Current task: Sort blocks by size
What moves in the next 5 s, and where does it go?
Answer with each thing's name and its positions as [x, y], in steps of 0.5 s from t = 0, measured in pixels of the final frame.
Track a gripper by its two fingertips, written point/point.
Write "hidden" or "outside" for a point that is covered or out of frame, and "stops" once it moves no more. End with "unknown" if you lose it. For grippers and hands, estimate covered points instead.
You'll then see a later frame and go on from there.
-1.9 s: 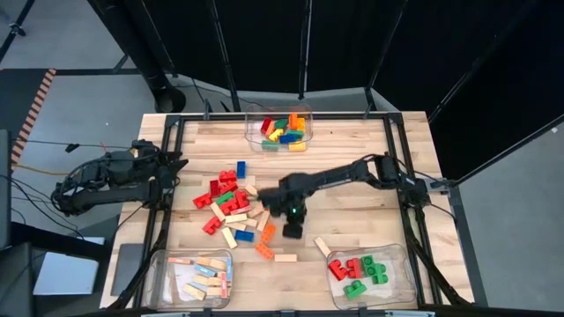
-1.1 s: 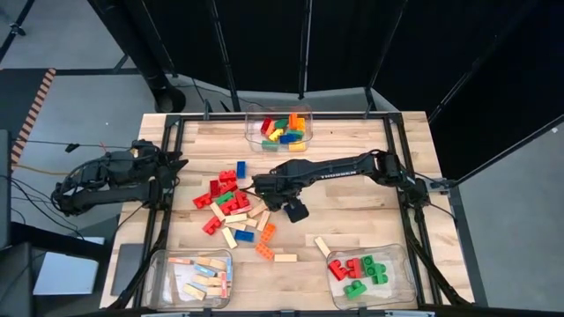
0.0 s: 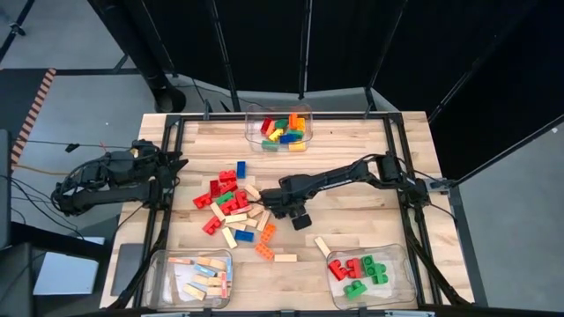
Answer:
plain wooden block: [323, 247] [323, 247] [323, 247] [323, 247] [323, 247] [324, 247] [310, 232] [287, 212] hidden [219, 265] [220, 267]
robot's right gripper: [294, 208]/[291, 201] [267, 137]/[269, 129] [272, 126]/[282, 112] [290, 199]/[296, 186] [314, 244]/[321, 230] [319, 249]/[326, 236] [313, 237]/[316, 232] [237, 213]/[239, 207] [215, 248]/[213, 242] [203, 265]/[201, 259] [230, 252]/[232, 241]

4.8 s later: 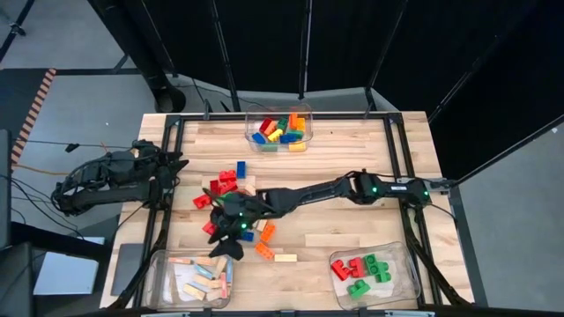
orange toy brick: [264, 251] hidden hidden hidden hidden hidden [271, 136] [268, 137] stops
robot's right gripper: [208, 256]/[208, 243] [262, 255]/[265, 241] [262, 253]/[268, 242] [269, 255]/[275, 245] [265, 249]/[268, 242] [253, 189]/[256, 181] [273, 131]/[281, 124] [269, 175]/[272, 163] [257, 235]/[250, 222] [270, 234]/[263, 224] [274, 234]/[270, 227]

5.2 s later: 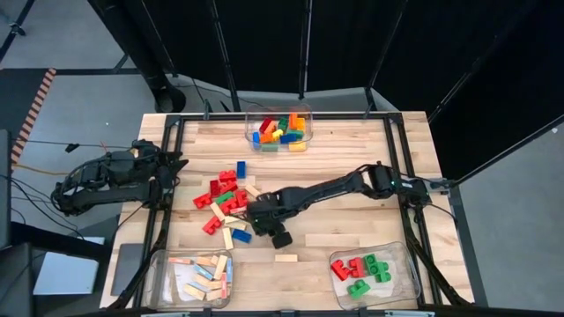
blue toy brick: [241, 169] [241, 169] [241, 169] hidden hidden hidden [280, 188] [335, 177] stops
robot's right gripper: [269, 232]/[266, 224] [248, 152]/[250, 143] [265, 127]/[276, 114] [231, 160]/[240, 149] [225, 171]/[231, 165] [238, 169]/[242, 167] [276, 190]/[277, 188] [302, 182]/[304, 177] [335, 172]/[347, 163] [332, 182]/[343, 175] [339, 182]/[341, 169]

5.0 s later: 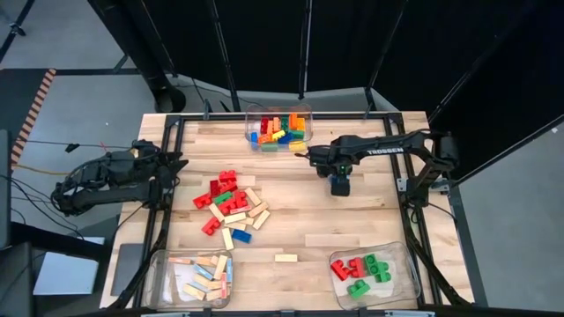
blue toy brick: [337, 177] [337, 181] [305, 160] [287, 105] [276, 140] stops
robot's right gripper: [339, 182]/[341, 169] [339, 188]/[341, 178] [294, 167]/[297, 162] [286, 108]/[291, 105] [268, 130]/[274, 126] [251, 189]/[256, 183] [244, 202]/[250, 196] [262, 194]/[265, 192] [263, 185]/[268, 180] [263, 191]/[272, 182] [276, 198]/[278, 196]

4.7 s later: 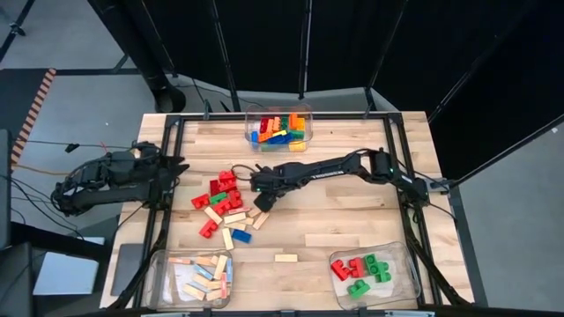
red interlocking block: [235, 199] hidden hidden hidden hidden hidden hidden [241, 197] [256, 192] [301, 168] [308, 164]
red interlocking block: [222, 206] [222, 206] [222, 206] hidden hidden hidden hidden [230, 205] [250, 203] [286, 192] [292, 190]
green interlocking block: [218, 198] [218, 198] [218, 198] [218, 198] [218, 198] [218, 198] [218, 198] [218, 198] hidden [281, 185] [286, 184]
robot's left gripper: [185, 158]/[190, 165] [185, 160]/[190, 168] [184, 158]/[189, 166] [184, 158]/[189, 166] [184, 159]/[189, 166] [186, 164]/[192, 169] [194, 180]/[194, 180] [200, 196]/[200, 196] [232, 199]/[232, 199] [242, 184]/[242, 184] [215, 179]/[215, 179]
robot's right gripper: [268, 195]/[276, 187] [268, 201]/[270, 199] [214, 229]/[214, 225] [208, 262]/[207, 258] [203, 262]/[202, 256] [206, 246]/[204, 243] [274, 188]/[274, 188] [317, 181]/[317, 179] [322, 186]/[321, 183] [322, 185]/[321, 184] [322, 189]/[322, 188]

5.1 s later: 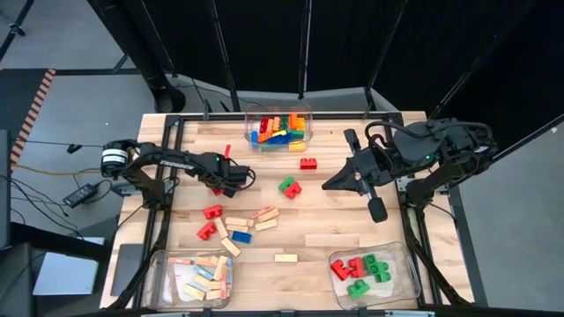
red interlocking block: [308, 164] [308, 164] [308, 164] hidden hidden hidden hidden hidden [316, 203] [343, 255] [347, 285]
dark red toy brick: [215, 188] [229, 189] [243, 191] stops
robot's left gripper: [214, 179]/[214, 179] [254, 183]/[254, 183] [272, 178]/[272, 178] [231, 149]/[231, 149] [211, 138]/[211, 138] [211, 142]/[211, 142] [211, 142]/[211, 143] stops
robot's right gripper: [323, 190]/[322, 189] [324, 193]/[324, 192] [342, 142]/[342, 141] [310, 181]/[311, 166] [309, 175]/[310, 161] [307, 192]/[307, 184] [304, 189]/[301, 177] [310, 192]/[306, 184] [312, 197]/[312, 187] [347, 261]/[347, 249] [359, 279]/[360, 256]

